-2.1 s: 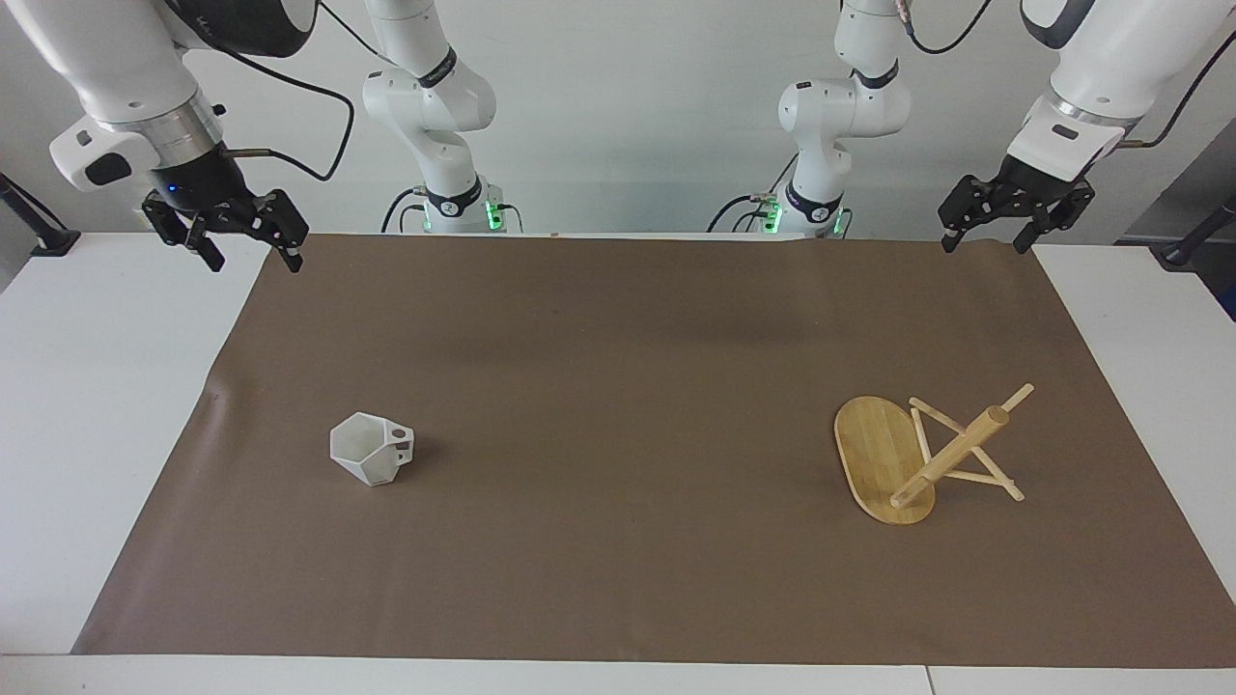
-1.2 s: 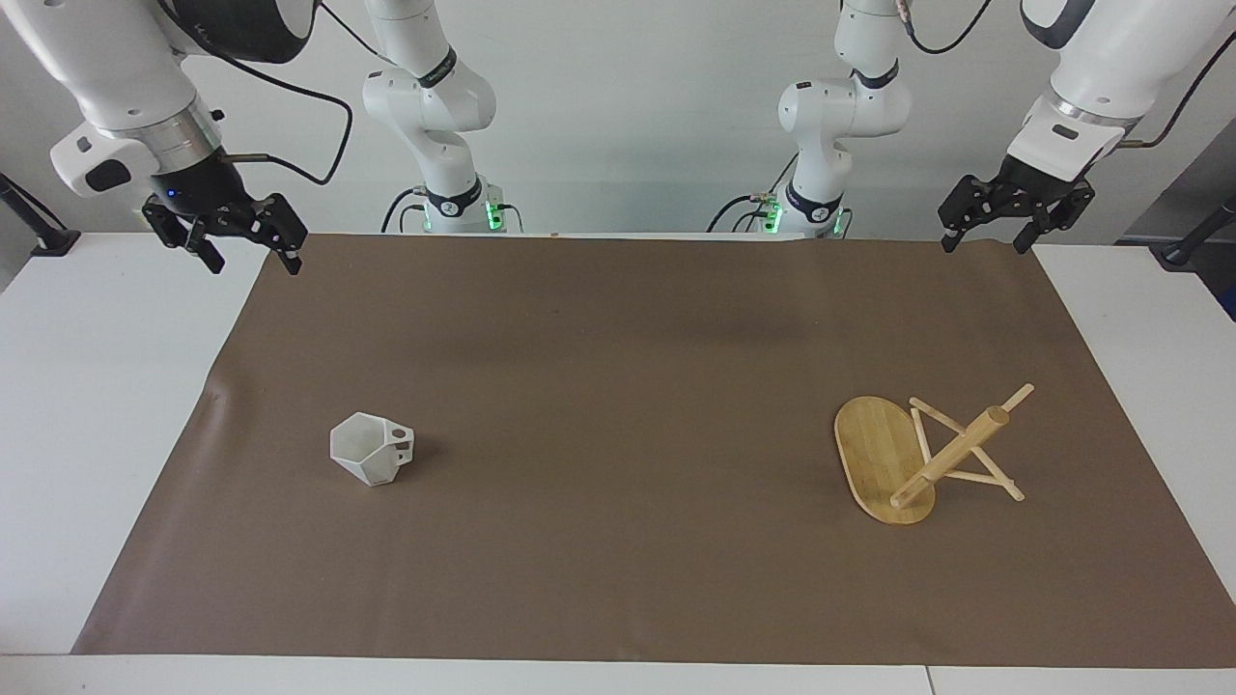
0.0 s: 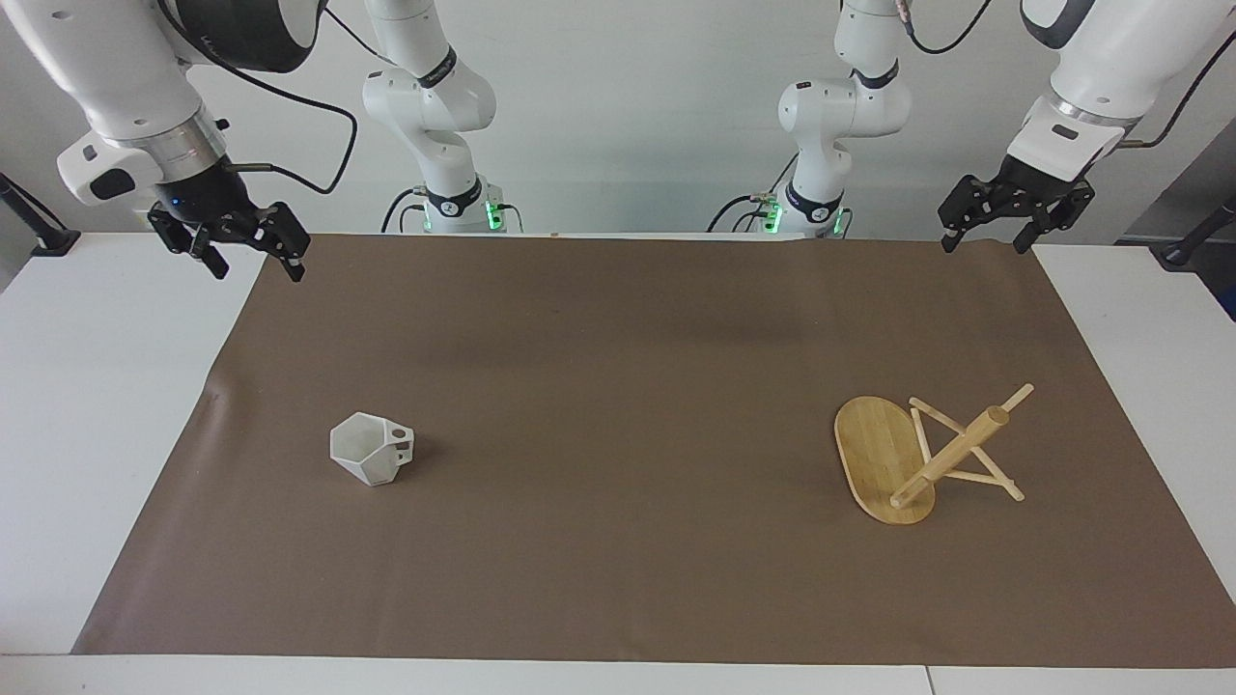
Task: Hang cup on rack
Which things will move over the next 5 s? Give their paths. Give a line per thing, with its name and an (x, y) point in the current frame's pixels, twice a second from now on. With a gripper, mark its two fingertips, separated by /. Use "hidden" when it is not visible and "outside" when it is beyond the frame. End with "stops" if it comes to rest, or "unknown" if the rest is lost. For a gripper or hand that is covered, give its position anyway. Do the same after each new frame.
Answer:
robot's right gripper: (225, 273)/(296, 276) (226, 274)/(296, 276) (247, 325)/(315, 326) (277, 397)/(339, 398) (282, 428)/(343, 429) (291, 441)/(350, 442) (297, 442)/(357, 442) (311, 444)/(363, 444) (317, 447)/(356, 447) (328, 449)/(345, 449) (334, 451)/(337, 451)

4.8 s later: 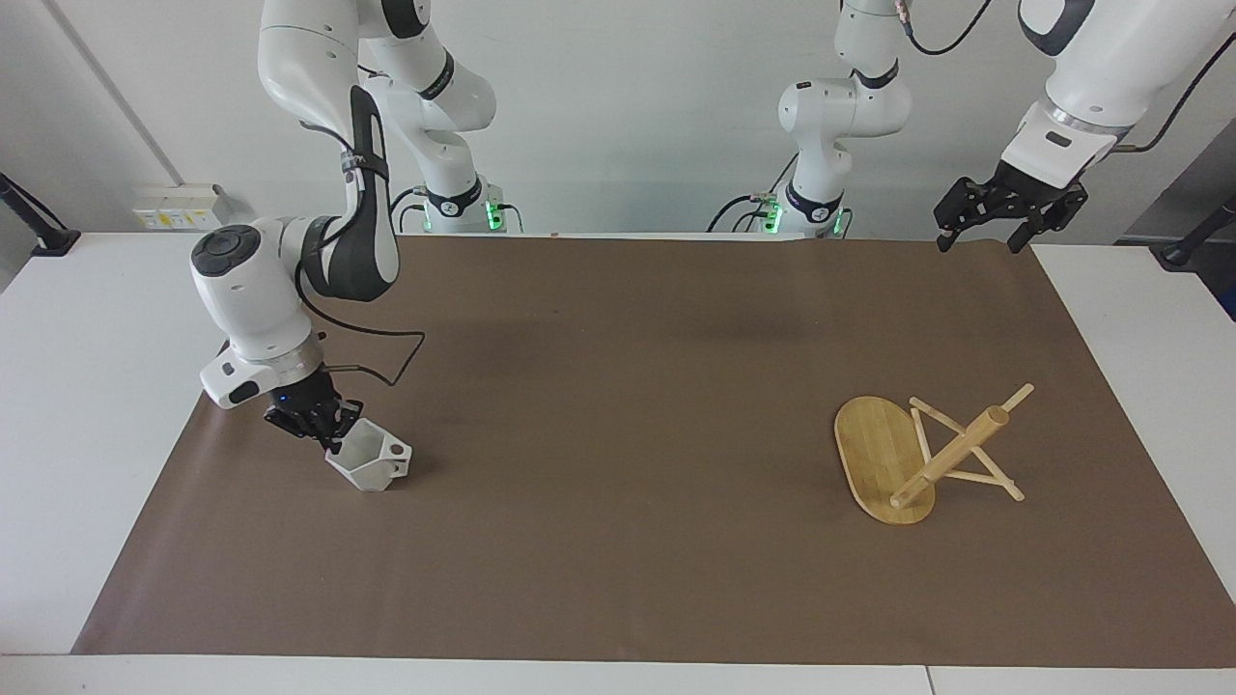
white hexagonal cup: (367, 454) (375, 453) (411, 413) (519, 384) (638, 326) (729, 282) (776, 265) (785, 267) stops
robot's left gripper: (946, 246)/(1012, 247) (954, 249)/(1011, 237) (928, 253)/(964, 228) (917, 255)/(927, 221) (889, 294)/(878, 251) (868, 317)/(845, 268) (832, 320)/(809, 269) (837, 319)/(811, 266) (834, 326)/(803, 272) (832, 326)/(802, 274) (825, 320)/(802, 281)
robot's right gripper: (333, 450)/(336, 450) (339, 449)/(342, 449) (370, 412)/(373, 411) (461, 394)/(463, 393) (600, 337)/(602, 335) (691, 293)/(694, 291) (736, 277)/(738, 275) (744, 283)/(746, 282) stops

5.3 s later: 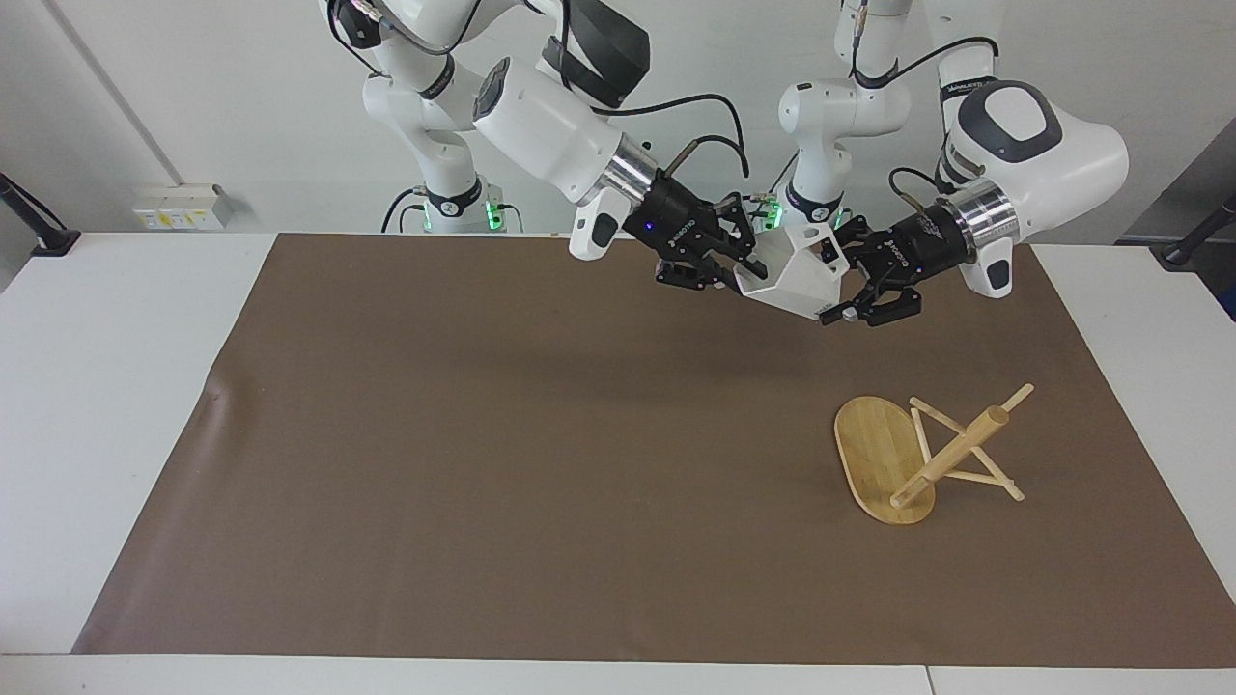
white hexagonal cup: (792, 270) (790, 270) (805, 281) (833, 315) (845, 358) (839, 388) (850, 398) (861, 404) (877, 414) (885, 421) (899, 426)
robot's left gripper: (824, 317)/(802, 280) (824, 316)/(802, 279) (847, 324)/(823, 288) (870, 342)/(840, 303) (871, 373)/(836, 340) (869, 387)/(832, 360) (878, 393)/(840, 368) (886, 399)/(848, 376) (901, 407)/(862, 386) (908, 413)/(867, 393) (916, 416)/(875, 398)
robot's right gripper: (748, 288)/(762, 277) (716, 298)/(759, 266) (638, 314)/(691, 280) (415, 304)/(485, 297) (233, 304)/(306, 309) (238, 304)/(306, 310) (214, 293)/(284, 300) (217, 280)/(290, 286) (216, 275)/(290, 281) (219, 266)/(291, 272) (220, 263)/(291, 271)

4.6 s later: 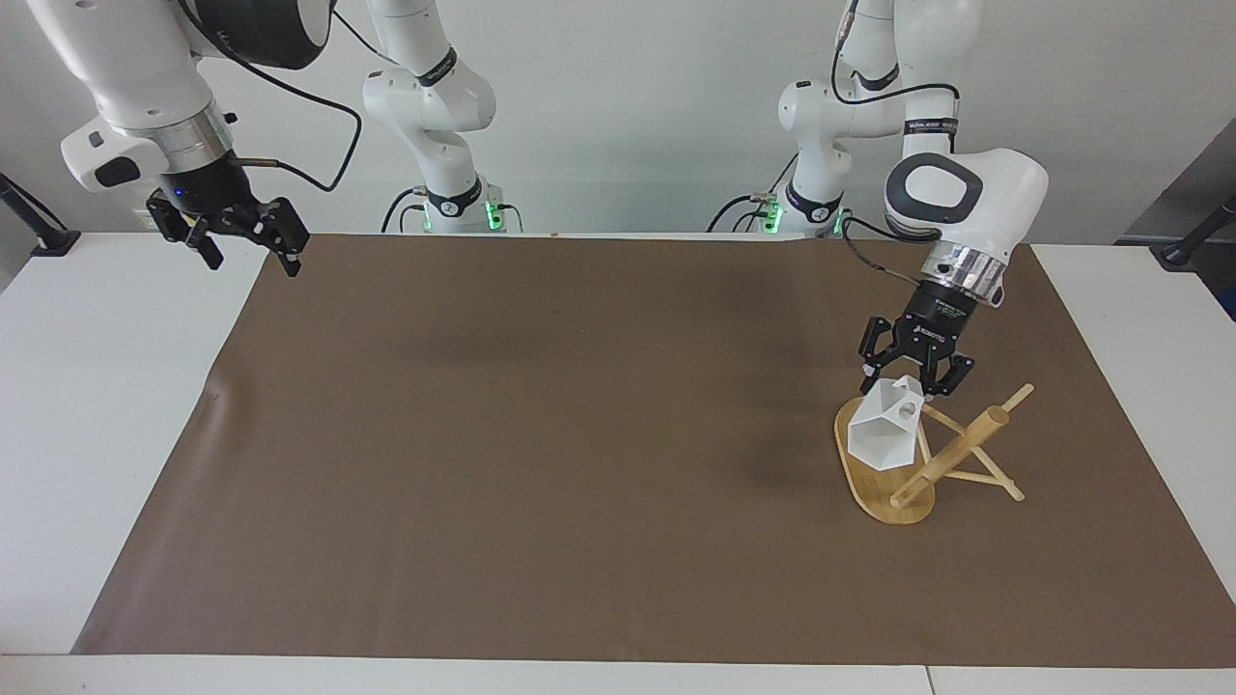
white hexagonal cup: (886, 423) (902, 427) (914, 432) (921, 443) stops
robot's left gripper: (909, 414)/(869, 395) (922, 416)/(881, 399) (936, 419)/(895, 402) (943, 422)/(896, 403) (937, 410)/(877, 378) (956, 355)/(901, 316) (961, 310)/(938, 271) (963, 274)/(997, 255) (957, 237)/(1024, 236) (959, 220)/(1028, 220) (959, 220)/(1027, 222)

